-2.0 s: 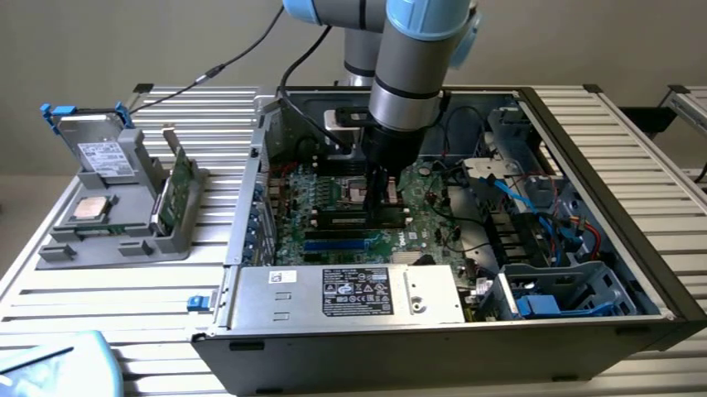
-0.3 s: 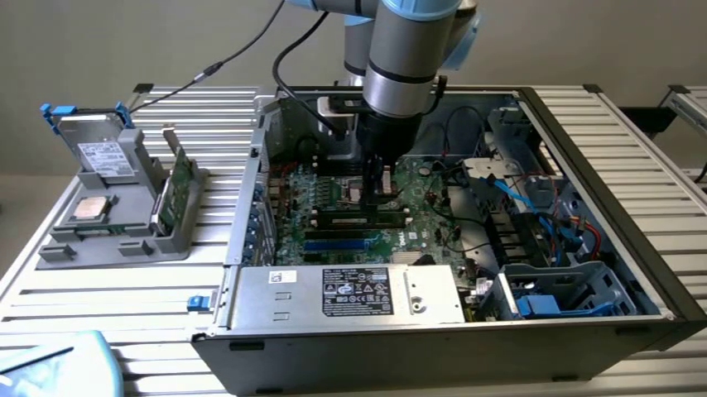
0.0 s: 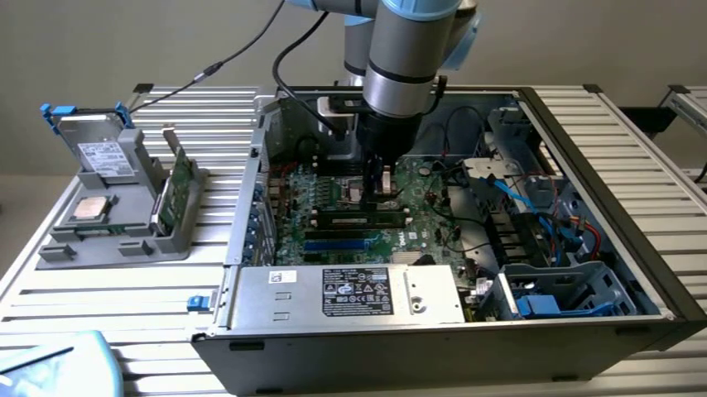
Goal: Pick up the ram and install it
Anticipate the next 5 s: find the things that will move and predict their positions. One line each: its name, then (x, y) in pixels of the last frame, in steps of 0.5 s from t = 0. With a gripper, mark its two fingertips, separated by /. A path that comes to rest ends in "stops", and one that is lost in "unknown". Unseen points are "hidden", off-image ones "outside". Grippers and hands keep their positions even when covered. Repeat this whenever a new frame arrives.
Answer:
gripper: (367, 207)/(367, 208) (367, 207)/(367, 207) (367, 207)/(367, 207) (367, 207)/(367, 207) (372, 207)/(372, 207) (384, 208)/(384, 208) (384, 210)/(384, 210) (384, 212)/(384, 212) (384, 213)/(384, 213) (382, 210)/(382, 210) (375, 209)/(375, 209)

